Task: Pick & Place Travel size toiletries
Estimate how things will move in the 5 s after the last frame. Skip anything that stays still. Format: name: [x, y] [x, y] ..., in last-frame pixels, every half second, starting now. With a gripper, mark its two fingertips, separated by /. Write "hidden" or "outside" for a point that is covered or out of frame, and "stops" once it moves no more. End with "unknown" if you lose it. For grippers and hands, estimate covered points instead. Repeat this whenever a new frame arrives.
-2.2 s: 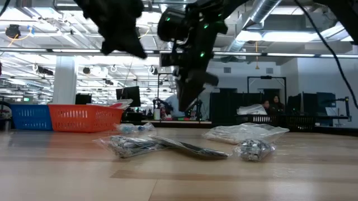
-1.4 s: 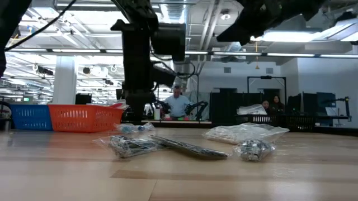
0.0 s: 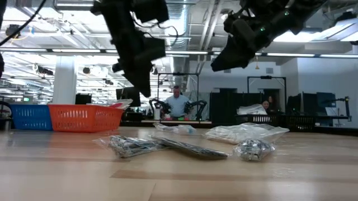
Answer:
small clear bag with blue item: [175, 129] [175, 129] [176, 129] [178, 130] [198, 108] hidden hidden hidden hidden hidden hidden
robot's left gripper: [149, 97]/[149, 97] [139, 73]/[139, 73] [143, 62]/[143, 62] [148, 56]/[148, 56] [153, 46]/[153, 46] outside outside outside outside outside outside
robot's right gripper: [211, 67]/[212, 70] [186, 97]/[193, 101] [172, 124]/[181, 124] [180, 136]/[184, 135] [170, 80]/[171, 81] outside outside outside outside outside outside

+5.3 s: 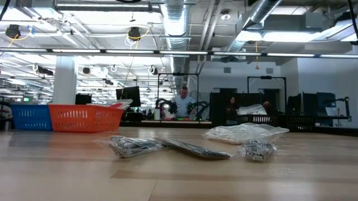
small clear bag with blue item: [175, 4] [167, 11] [131, 37] [116, 77] [96, 88] [98, 92] [98, 100] [98, 105] [99, 106] stops
robot's left gripper: outside outside [136, 33]/[137, 32] [120, 75]/[121, 75] [101, 85]/[102, 85] [97, 99]/[99, 98] [89, 100]/[94, 100] [89, 95]/[100, 94] [91, 101]/[91, 101] [90, 112]/[90, 112] [94, 103]/[94, 103]
robot's right gripper: outside outside outside [204, 7]/[206, 16] [203, 0]/[205, 8] outside/[203, 3] stops

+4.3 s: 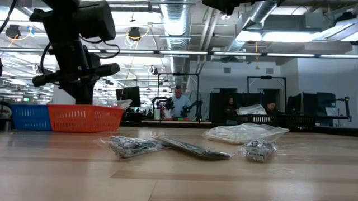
robot's left gripper: [90, 108]/[90, 108] [90, 111]/[90, 111] [97, 97]/[97, 97] [117, 85]/[117, 85] [134, 73]/[134, 73] [144, 56]/[144, 56] [145, 42]/[145, 42] [169, 32]/[169, 32] [160, 59]/[160, 59] [140, 93]/[140, 93] [159, 112]/[159, 112]
robot's right gripper: outside/[202, 2] outside/[202, 2] outside/[202, 2] outside/[203, 8] [210, 4]/[208, 14] outside/[213, 3] outside outside outside outside outside

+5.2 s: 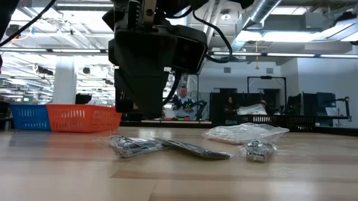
clear bag of metal grooming tools: [135, 146] [140, 144] [142, 142] [141, 142] [141, 142] [140, 140] [139, 139] [139, 139] [139, 139] [140, 138] [141, 136]
clear bag of black combs: [194, 149] [197, 149] [202, 149] [205, 150] stops
robot's left gripper: [153, 117]/[153, 117] [135, 142]/[135, 142] [130, 97]/[130, 97] [171, 91]/[171, 91] [140, 130]/[140, 130] [121, 142]/[121, 142] [138, 87]/[138, 87] [148, 97]/[150, 93] [147, 117]/[149, 114] [132, 140]/[132, 140] [131, 117]/[131, 117]

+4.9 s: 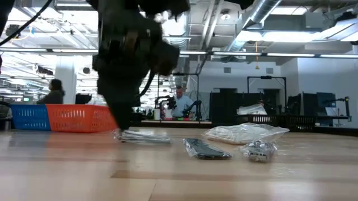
clear bag of metal grooming tools: [141, 136] [140, 136] [140, 136] [140, 136] [140, 136] [137, 113] [130, 76] [102, 70] [67, 83] [62, 102] [61, 112]
robot's left gripper: [121, 132]/[121, 132] [144, 102]/[144, 101] [140, 125]/[139, 126] [136, 141]/[134, 144] [137, 142]/[136, 143] [140, 132]/[140, 133] [134, 78]/[136, 77] [101, 73]/[103, 73] [69, 85]/[72, 85] [57, 101]/[60, 102] [55, 111]/[59, 113]

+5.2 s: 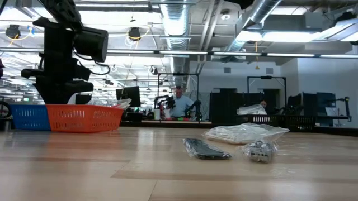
robot's left gripper: [54, 111]/[60, 114] [53, 110]/[63, 114] [69, 96]/[77, 97] [113, 61]/[117, 56] [130, 43]/[132, 36] [149, 29]/[150, 21] [156, 13]/[156, 5] outside outside outside outside
robot's right gripper: outside outside/[217, 5] outside/[216, 5] outside/[216, 5] outside/[217, 6] outside/[221, 9] outside/[232, 1] outside [186, 30]/[188, 51] [208, 6]/[208, 35] [322, 73]/[314, 77]

